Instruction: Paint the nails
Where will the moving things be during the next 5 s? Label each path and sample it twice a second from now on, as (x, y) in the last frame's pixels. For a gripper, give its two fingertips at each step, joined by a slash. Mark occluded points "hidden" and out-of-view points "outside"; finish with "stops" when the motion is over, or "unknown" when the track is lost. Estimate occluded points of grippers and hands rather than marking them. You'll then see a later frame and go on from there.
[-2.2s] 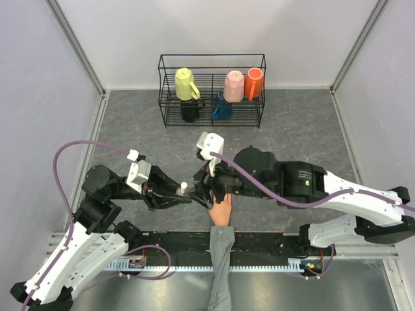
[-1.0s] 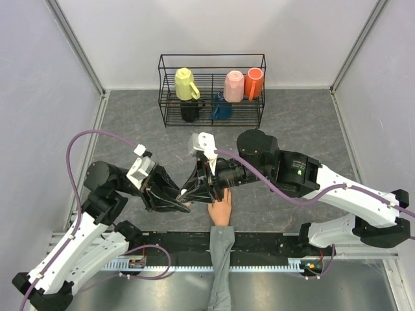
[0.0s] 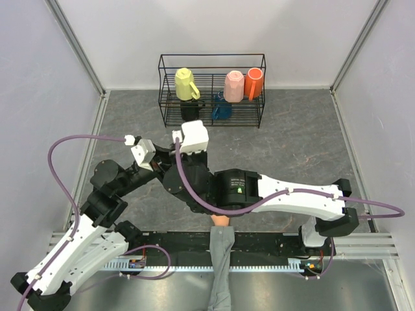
nail polish bottle with white cap: hidden (183, 194) (184, 198) (188, 181) hidden hidden hidden (195, 147) (194, 143) (194, 129) hidden
robot's left gripper: (189, 152)/(192, 156) (190, 196)/(190, 201) (192, 203)/(189, 209) (197, 190)/(196, 195) (195, 137)/(198, 140) (199, 144)/(202, 148) (203, 155)/(204, 159) (201, 152)/(201, 156) (200, 149)/(201, 152) (202, 129)/(204, 132) (199, 119)/(202, 122)
robot's right gripper: (177, 148)/(186, 146) (190, 187)/(204, 161) (181, 203)/(180, 188) (181, 181)/(181, 181) (189, 129)/(189, 129) (183, 133)/(207, 120) (202, 151)/(207, 137) (194, 150)/(197, 139) (193, 140)/(193, 140) (198, 124)/(198, 124) (183, 128)/(205, 115)

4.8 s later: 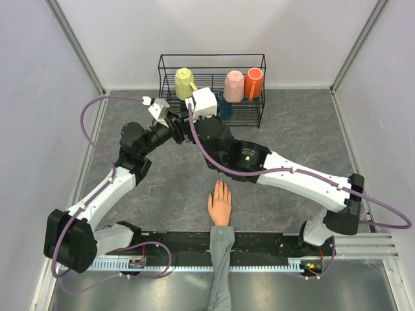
nail polish bottle with white cap: hidden (196, 126) (196, 120) (196, 119) (196, 118) (195, 112) hidden (196, 125) (197, 133) (197, 133) (191, 132)
robot's left gripper: (198, 117)/(201, 120) (202, 131)/(203, 134) (202, 126)/(203, 130) (203, 124)/(203, 128) (204, 124)/(204, 128) (201, 117)/(202, 120) (204, 122)/(206, 125) (203, 133)/(204, 136) (204, 141)/(204, 145) (204, 141)/(204, 144) (199, 136)/(200, 140)
robot's right gripper: (188, 119)/(204, 114) (206, 114)/(219, 98) (200, 117)/(201, 108) (197, 117)/(197, 109) (196, 119)/(196, 111) (192, 109)/(192, 109) (199, 116)/(200, 116) (202, 124)/(222, 109) (196, 138)/(201, 125) (193, 130)/(193, 130) (190, 127)/(191, 127)

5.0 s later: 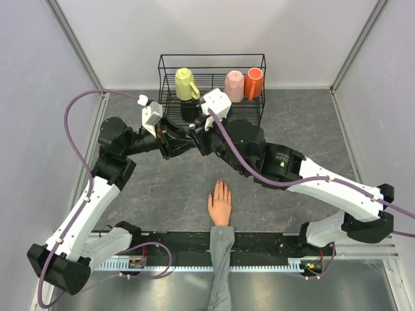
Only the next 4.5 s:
nail polish bottle with white cap: (191, 132) (191, 131) (191, 132) (193, 132) (211, 130) hidden hidden hidden hidden hidden
robot's left gripper: (199, 137)/(200, 141) (199, 134)/(200, 137) (199, 136)/(200, 139) (200, 137)/(201, 141) (193, 127)/(201, 146) (166, 129)/(181, 146) (165, 139)/(179, 154) (171, 141)/(185, 153) stops
robot's right gripper: (190, 127)/(190, 127) (189, 128)/(201, 119) (190, 133)/(199, 126) (190, 131)/(196, 126) (201, 128)/(201, 128) (274, 132)/(274, 132) (316, 149)/(316, 149) (336, 171)/(336, 171) (336, 175)/(337, 176) (331, 162)/(345, 177)

